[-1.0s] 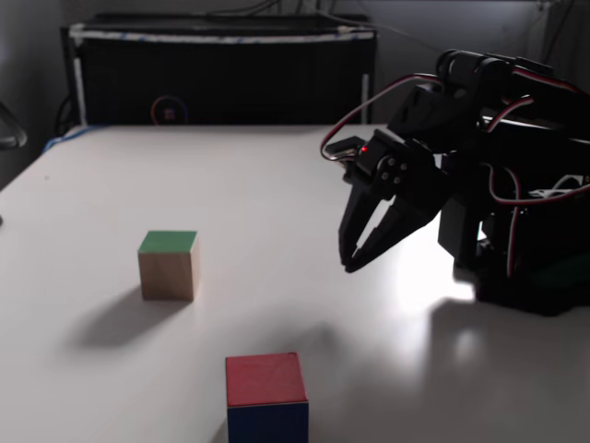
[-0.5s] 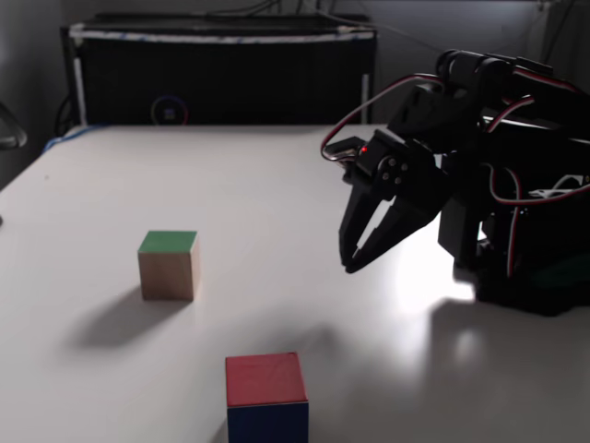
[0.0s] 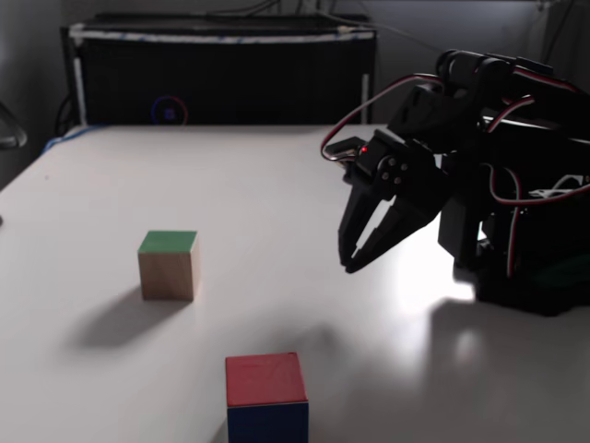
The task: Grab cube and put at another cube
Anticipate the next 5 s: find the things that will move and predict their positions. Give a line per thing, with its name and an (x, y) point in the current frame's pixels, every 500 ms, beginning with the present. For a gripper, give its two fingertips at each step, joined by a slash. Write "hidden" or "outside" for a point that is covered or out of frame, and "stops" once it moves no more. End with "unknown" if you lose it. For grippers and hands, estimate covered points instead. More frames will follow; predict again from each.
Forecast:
wooden cube with green top: (170, 265) (170, 265) (170, 265) (170, 265) (170, 265) (170, 265) (166, 263) (199, 221) (241, 265) (283, 309) (272, 337)
gripper: (349, 271)/(348, 271) (322, 227)/(318, 224) (262, 192)/(204, 172) (231, 230)/(147, 221) (206, 249)/(126, 241) (198, 275)/(125, 271) (191, 275)/(145, 272) (219, 238)/(165, 231) (326, 249)/(263, 245) (317, 316)/(250, 324) (305, 348)/(236, 361)

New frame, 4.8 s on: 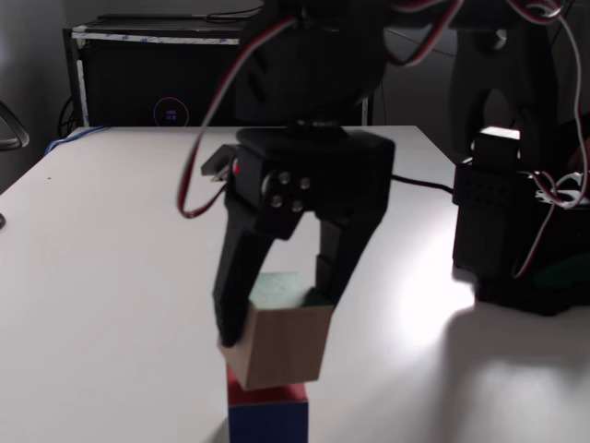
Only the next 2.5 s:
wooden cube with green top: (276, 330) (266, 348) (262, 349) stops
gripper: (308, 336)/(240, 346) (301, 352)/(227, 367) (303, 348)/(194, 371) (332, 218)/(215, 208) (322, 129)/(281, 94) (328, 225)/(327, 224)

